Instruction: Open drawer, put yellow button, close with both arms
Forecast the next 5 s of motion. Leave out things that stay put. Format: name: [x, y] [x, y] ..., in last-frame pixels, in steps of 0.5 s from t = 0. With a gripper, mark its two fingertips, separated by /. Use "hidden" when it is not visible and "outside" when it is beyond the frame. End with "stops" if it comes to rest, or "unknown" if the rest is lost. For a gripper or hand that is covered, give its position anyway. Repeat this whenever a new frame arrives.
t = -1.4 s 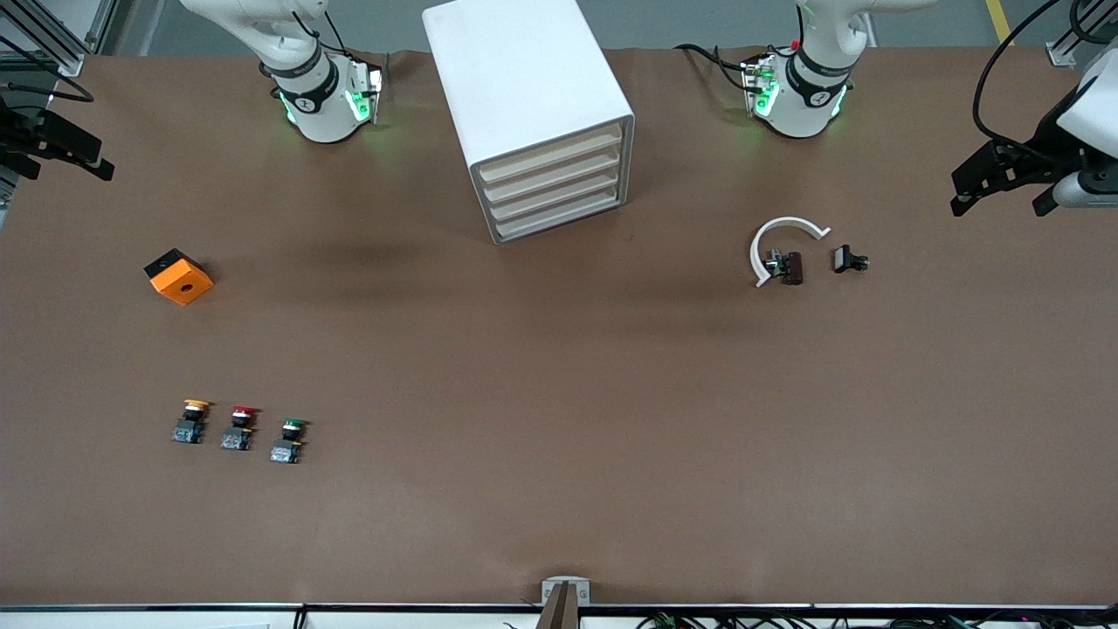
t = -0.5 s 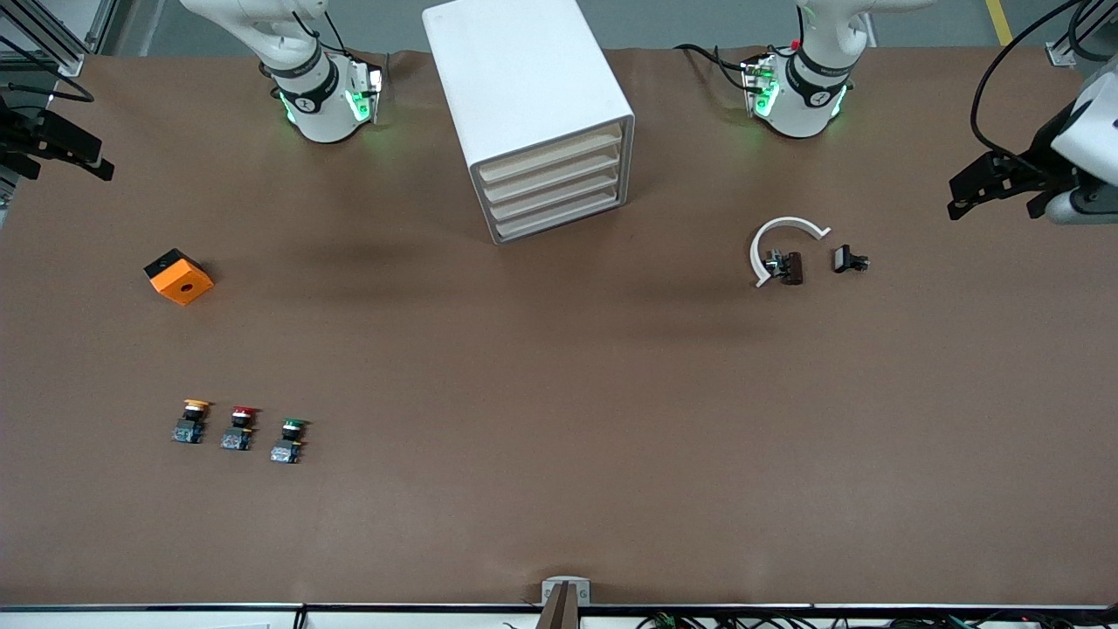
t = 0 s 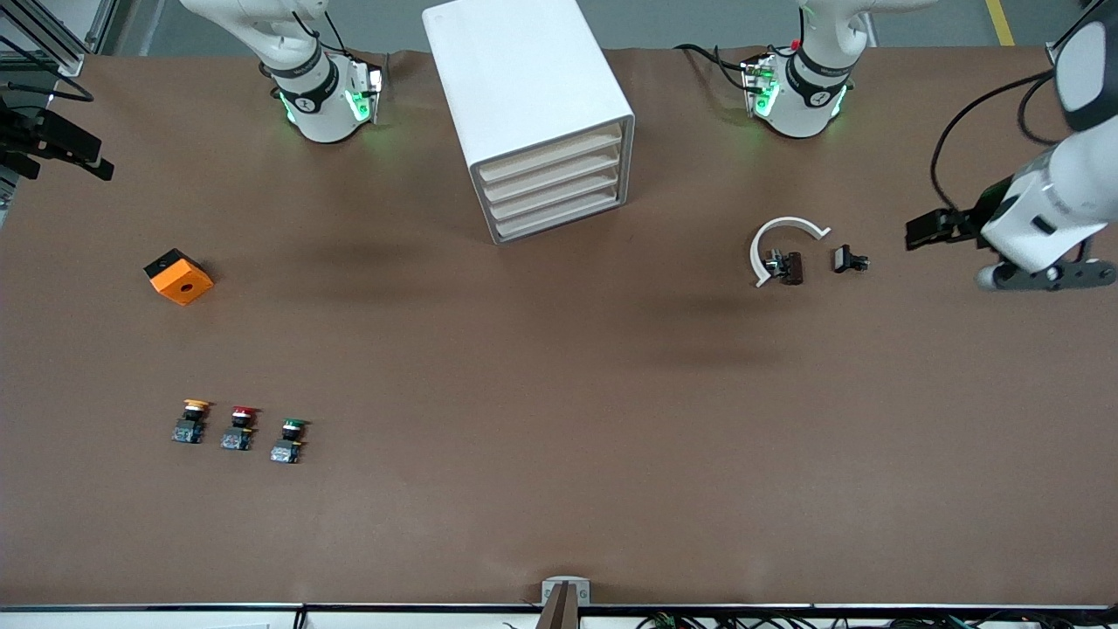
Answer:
white cabinet drawer: [531, 98] [531, 98] [531, 98] [531, 98] [531, 98] [531, 98] [531, 98] [531, 98] [531, 98] [535, 107] [547, 139]
robot's left gripper: [908, 245]/[972, 243] [822, 293]/[873, 279] [724, 296]/[764, 262] [644, 262]/[673, 219] [625, 210]/[644, 173] [616, 186]/[626, 162] [601, 162]/[608, 142] [593, 143]/[598, 128] [592, 126]/[593, 124] [594, 131]/[595, 128] [612, 169]/[613, 165]
robot's right gripper: [38, 170]/[107, 171] [37, 170]/[106, 171] [29, 168]/[99, 170] [7, 167]/[76, 172] [40, 250]/[102, 257] [33, 317]/[94, 326] [95, 383]/[147, 391] [135, 405]/[183, 411] [156, 418]/[202, 424] stops

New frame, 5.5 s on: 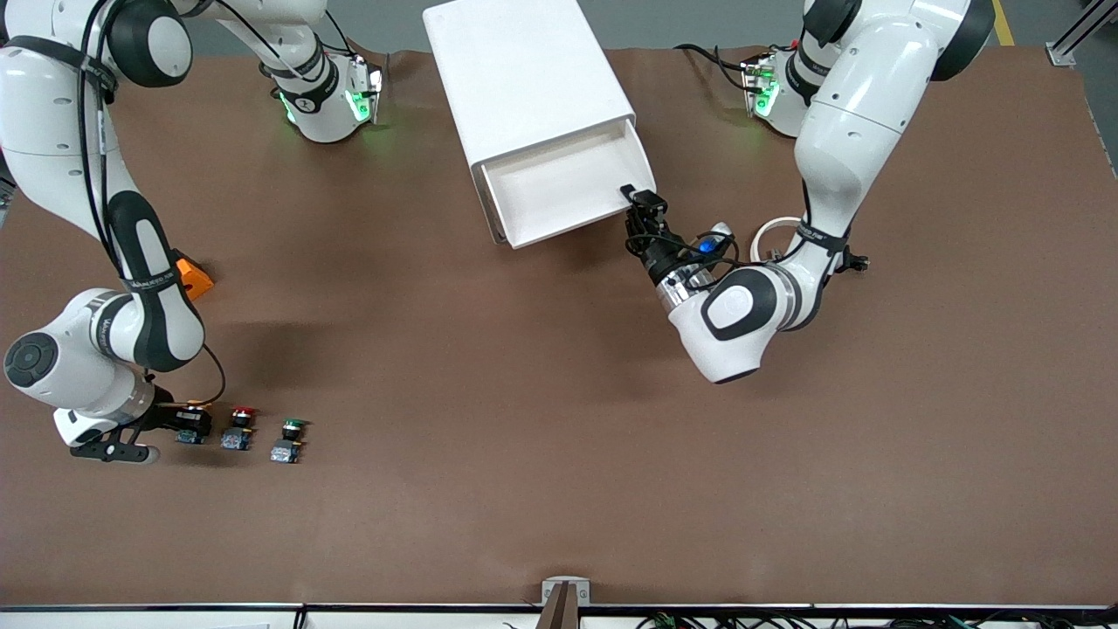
yellow push button: [192, 421] [191, 416] [241, 359] [390, 265] [466, 232] [536, 204] [559, 194] [571, 196] stops
robot's left gripper: [622, 188]/[624, 184] [629, 196]/[631, 189] [626, 217]/[639, 187] [643, 247]/[678, 207] [667, 283]/[712, 252] [668, 342]/[712, 313] [656, 356]/[701, 331] [646, 349]/[694, 327] [635, 339]/[680, 314] [603, 305]/[648, 281] [579, 280]/[624, 257]
robot's right gripper: [177, 427]/[202, 429] [179, 421]/[199, 424] [231, 359]/[253, 369] [373, 271]/[394, 285] [465, 210]/[484, 224] [520, 204]/[537, 218] [546, 193]/[562, 208] [554, 185]/[573, 201] [544, 175]/[585, 204] [417, 209]/[476, 232] [183, 234]/[256, 240]

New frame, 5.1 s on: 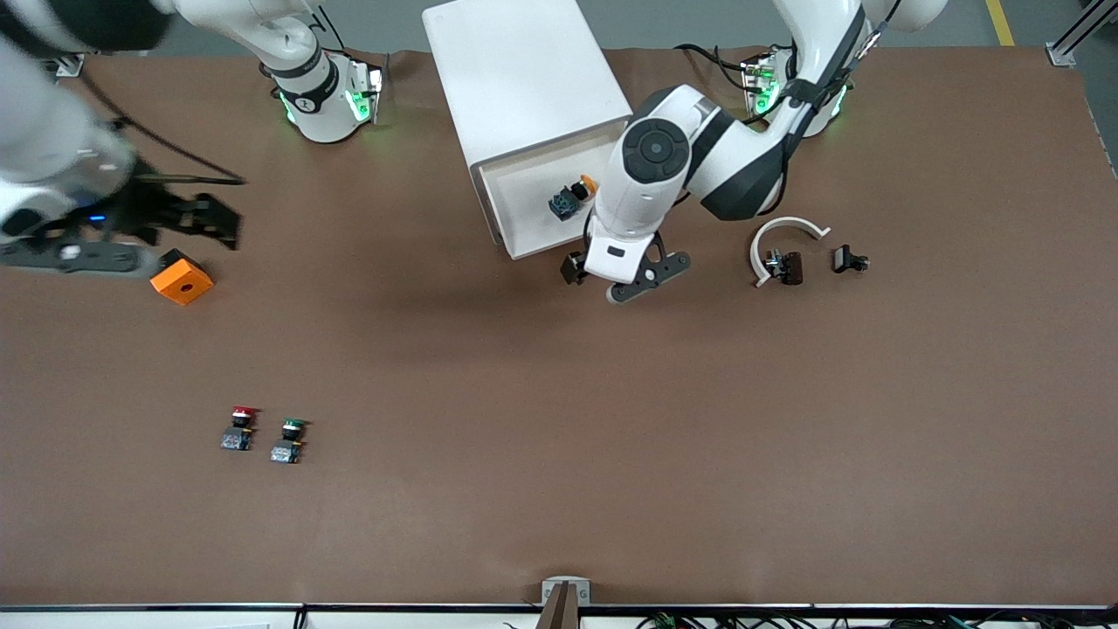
white cabinet drawer: [559, 169] [553, 156] [543, 131] [531, 98] stops
robot's left gripper: [577, 278]/[622, 255] [551, 250]/[597, 231] [537, 217]/[583, 201] [526, 191]/[572, 176] [521, 182]/[566, 165] [527, 200]/[572, 181] [588, 278]/[634, 253] [674, 293]/[727, 279] [784, 260]/[842, 256] [855, 248]/[916, 245] [881, 242]/[945, 237]
robot's right gripper: [155, 236]/[229, 240] [17, 236]/[92, 239] [28, 253]/[97, 257] [39, 260]/[106, 263] [0, 253]/[70, 258] outside/[59, 246] outside/[51, 225] outside/[69, 203] outside/[67, 180] [13, 171]/[84, 174] [20, 169]/[91, 171]

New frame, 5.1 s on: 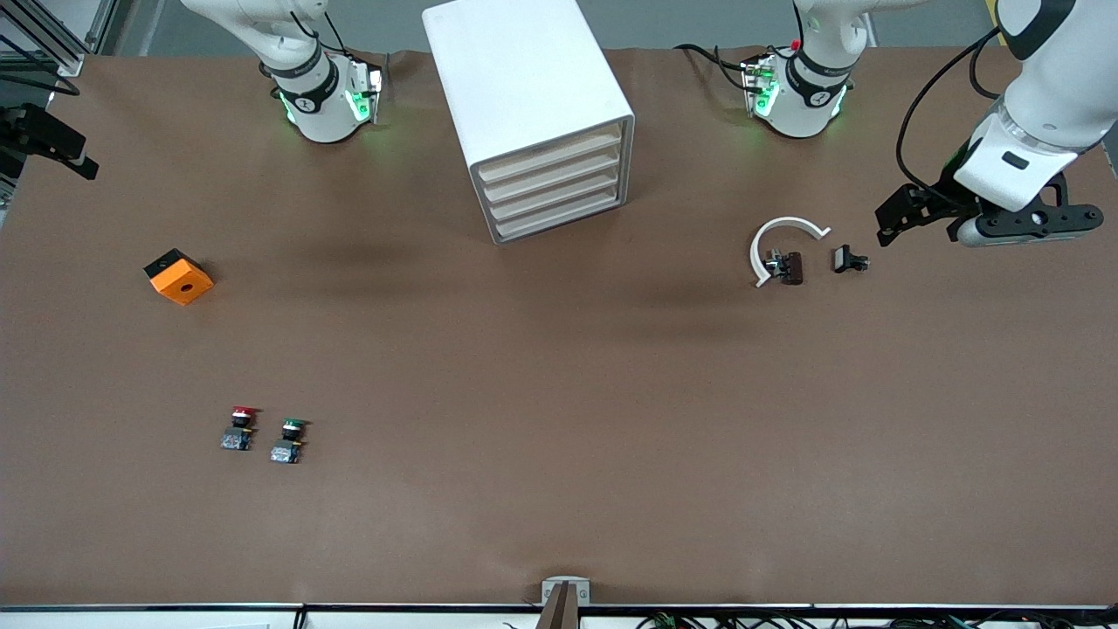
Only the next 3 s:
robot's left gripper: [883, 242]/[947, 237] [900, 243]/[965, 237] [904, 244]/[970, 239] [926, 233]/[994, 227] [954, 208]/[1026, 200] stops

